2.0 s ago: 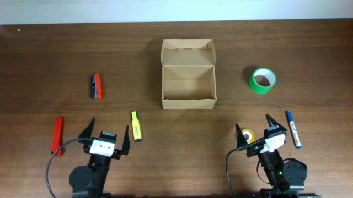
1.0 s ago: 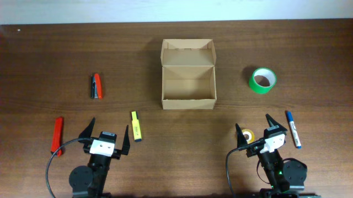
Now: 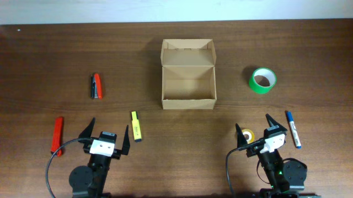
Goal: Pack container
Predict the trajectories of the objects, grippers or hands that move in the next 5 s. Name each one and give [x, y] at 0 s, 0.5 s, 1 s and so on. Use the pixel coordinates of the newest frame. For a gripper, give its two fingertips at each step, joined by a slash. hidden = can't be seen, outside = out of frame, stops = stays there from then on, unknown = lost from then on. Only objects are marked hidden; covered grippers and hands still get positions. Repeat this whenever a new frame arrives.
robot's left gripper: [96, 119]/[126, 126] [95, 119]/[126, 125] [82, 109]/[116, 112] [66, 52]/[103, 56] [74, 52]/[108, 55] [83, 51]/[113, 53] [85, 49]/[114, 52] [86, 49]/[115, 53] [86, 51]/[115, 54] stops
robot's right gripper: [238, 124]/[266, 115] [238, 124]/[266, 115] [253, 117]/[282, 114] [277, 71]/[316, 70] [266, 37]/[299, 34] [256, 51]/[279, 52] [250, 67]/[269, 68] [242, 73]/[257, 73] [242, 78]/[257, 78] [246, 83]/[252, 83] [250, 83]/[250, 83]

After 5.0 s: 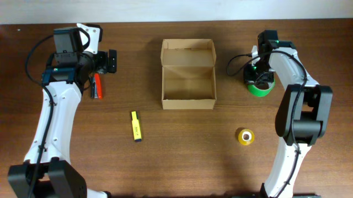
green tape roll: [261, 84] [271, 71] [255, 49] [211, 57] [195, 73] [195, 80] [201, 81] [201, 85] stops
robot's right gripper: [250, 83]/[250, 83] [260, 68]/[260, 68] [235, 40]/[236, 40] [189, 62]/[189, 62] [184, 78]/[185, 78] [186, 85]/[186, 85] [192, 85]/[192, 85] [188, 91]/[197, 85] [193, 69]/[206, 61] [247, 75]/[275, 68] [277, 118]/[312, 117]

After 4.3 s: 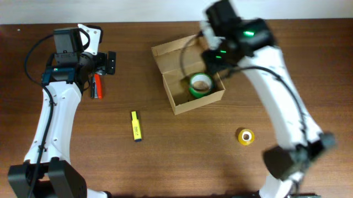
blue and white marker: hidden hidden hidden [293, 129] [293, 129] [293, 129] [293, 129] [293, 129] [290, 130] [289, 126] [293, 106]
robot's right gripper: [214, 65]/[232, 56] [274, 105]/[310, 101] [277, 113]/[308, 116] [284, 113]/[311, 115] [292, 118]/[316, 119] [287, 124]/[310, 125] [284, 134]/[305, 133] [281, 136]/[299, 133] [287, 135]/[291, 134] [288, 132]/[289, 132] [289, 111]/[290, 111]

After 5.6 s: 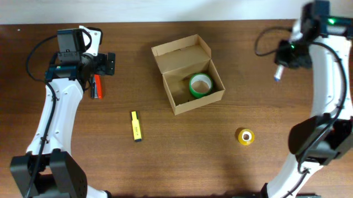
blue and white marker: [283, 62] [228, 45] [213, 54] [202, 68] [197, 82] [198, 94] hidden hidden hidden hidden hidden
robot's right gripper: [277, 60]/[277, 60] [220, 45]/[221, 45] [207, 51]/[207, 51] [200, 73]/[200, 73] [199, 80]/[199, 80] [202, 95]/[202, 95] [200, 100]/[202, 89] [192, 85]/[199, 69] [237, 63]/[255, 52] [261, 110]/[273, 109] [252, 135]/[264, 137]

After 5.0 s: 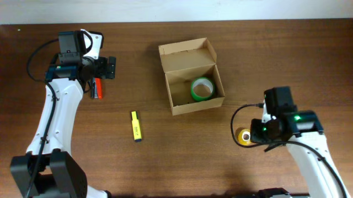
small yellow tape roll: [246, 137] [246, 137] [246, 137] [246, 137] [248, 137] [255, 105] [261, 57] [222, 63] [208, 72] [205, 83] [204, 89]
robot's right gripper: [252, 135]/[264, 137] [249, 139]/[262, 143] [248, 137]/[260, 141] [247, 137]/[259, 141] [252, 139]/[253, 140] [260, 102]/[261, 102] [270, 51]/[270, 51] [219, 66]/[220, 66] [211, 67]/[211, 67] [205, 83]/[206, 83] [204, 85]/[204, 85]

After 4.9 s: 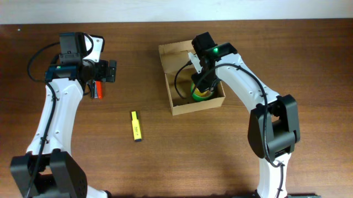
robot's left gripper: [85, 66]/[113, 69] [85, 67]/[113, 71] [85, 67]/[113, 71] [85, 67]/[113, 70] [86, 69]/[113, 73] [64, 71]/[98, 74] [68, 90]/[96, 88] [77, 85]/[102, 83] [83, 89]/[106, 86] [86, 91]/[107, 89] [90, 91]/[103, 89]
robot's right gripper: [204, 85]/[204, 85] [204, 85]/[204, 85] [201, 89]/[209, 84] [205, 73]/[221, 64] [277, 57]/[311, 52] [308, 71]/[342, 80] [295, 75]/[325, 84] [295, 74]/[325, 82] [294, 73]/[323, 82] stops

